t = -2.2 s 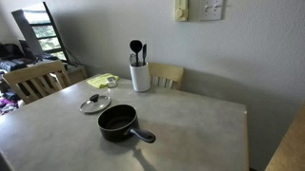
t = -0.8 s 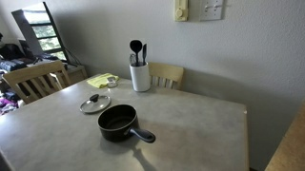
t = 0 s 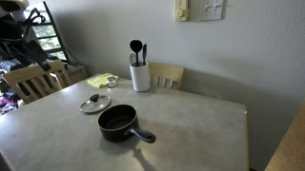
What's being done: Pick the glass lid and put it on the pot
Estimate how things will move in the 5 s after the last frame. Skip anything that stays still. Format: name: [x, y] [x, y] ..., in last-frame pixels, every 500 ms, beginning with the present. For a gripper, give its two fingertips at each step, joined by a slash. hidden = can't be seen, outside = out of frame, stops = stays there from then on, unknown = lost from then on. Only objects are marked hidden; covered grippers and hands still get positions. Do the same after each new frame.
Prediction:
gripper: [49, 68]/[30, 65] [45, 68]/[26, 64] [47, 78]/[26, 74] [67, 84]/[49, 81] [71, 86]/[54, 83] [75, 93]/[60, 90] [84, 95]/[70, 92] [89, 96]/[76, 94] stops

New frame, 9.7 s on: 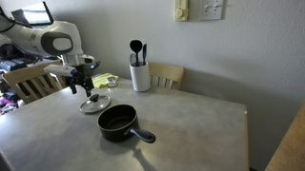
glass lid with black knob: [95, 104] [95, 104] [95, 104] [95, 104] [95, 104] [94, 104] [93, 104] [91, 105] [89, 105] stops
gripper: [89, 96]/[76, 93] [89, 96]/[76, 93] [89, 96]/[76, 93] [92, 101]/[80, 98] [101, 101]/[90, 99] [104, 100]/[94, 98] [98, 99]/[95, 99] [94, 100]/[90, 99] [94, 100]/[87, 98] [89, 101]/[79, 98] [87, 103]/[78, 100]

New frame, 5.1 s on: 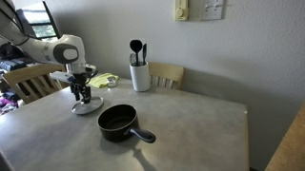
glass lid with black knob: [88, 105] [88, 105] [88, 105] [88, 105] [89, 101] [90, 98] [98, 100] [105, 106] [116, 112] [111, 109] [109, 110]
black saucepan: [121, 124] [121, 124] [121, 124] [121, 124] [121, 124] [121, 124] [121, 124] [121, 124] [129, 128] [125, 125] [123, 125]
gripper: [87, 103]/[79, 100] [91, 101]/[80, 98] [90, 101]/[84, 100] [89, 101]/[85, 100] [87, 98]/[82, 98] [91, 92]/[86, 92] [101, 91]/[94, 91] [108, 98]/[100, 98] [120, 105]/[112, 106] [116, 104]/[107, 104] [115, 105]/[106, 105]

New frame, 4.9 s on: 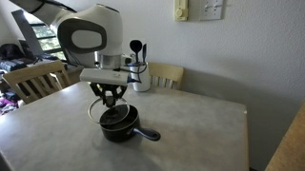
glass lid with black knob: [109, 110] [111, 112] [115, 115] [117, 115] [118, 113] [119, 112] [121, 113] [121, 113] [120, 108] [121, 106] [122, 109]
gripper: [114, 105]/[106, 104] [117, 107]/[108, 106] [121, 109]/[111, 109] [121, 109]/[112, 110] [121, 105]/[113, 107] [121, 105]/[113, 106] [124, 105]/[115, 107] [124, 105]/[115, 107] [123, 102]/[115, 103] [124, 98]/[116, 99] [125, 102]/[116, 103]

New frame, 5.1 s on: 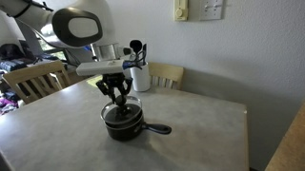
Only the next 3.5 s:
glass lid with black knob: [122, 110] [121, 113] [121, 116] [121, 116] [122, 112] [123, 114] stops
gripper: [125, 103]/[116, 103] [125, 105]/[116, 105] [124, 109]/[116, 110] [124, 109]/[115, 109] [126, 105]/[117, 105] [126, 109]/[118, 109] [127, 109]/[117, 109] [132, 93]/[112, 94]

